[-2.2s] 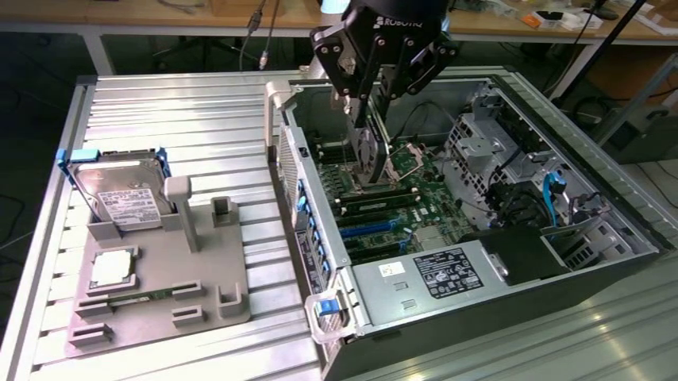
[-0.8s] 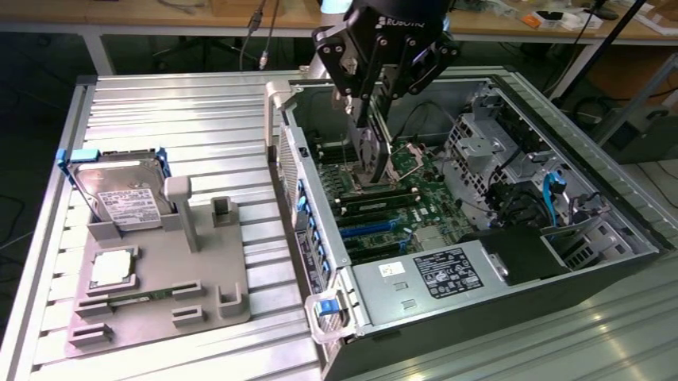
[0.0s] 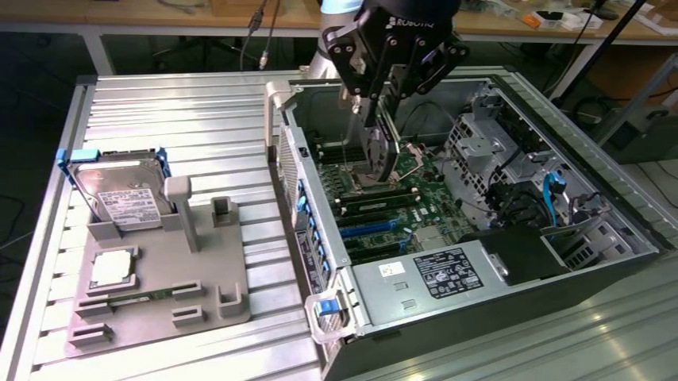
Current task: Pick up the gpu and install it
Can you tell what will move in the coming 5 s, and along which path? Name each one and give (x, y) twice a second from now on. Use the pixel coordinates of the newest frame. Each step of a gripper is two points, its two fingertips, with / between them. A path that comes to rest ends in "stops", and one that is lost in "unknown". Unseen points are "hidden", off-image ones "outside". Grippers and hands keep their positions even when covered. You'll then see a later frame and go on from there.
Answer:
graphics card: (374, 124) (391, 122) (400, 120) (407, 119) (414, 119) (418, 118) (422, 117) (426, 117) (431, 116) (439, 115) (447, 113)
black Robotiq gripper: (370, 126)/(387, 124) (387, 125)/(404, 123) (396, 125)/(412, 122) (403, 124)/(419, 121) (410, 124)/(426, 121) (414, 124)/(430, 120) (418, 123)/(434, 120) (423, 123)/(438, 119) (428, 123)/(444, 118) (436, 122)/(452, 117) (445, 121)/(461, 116)

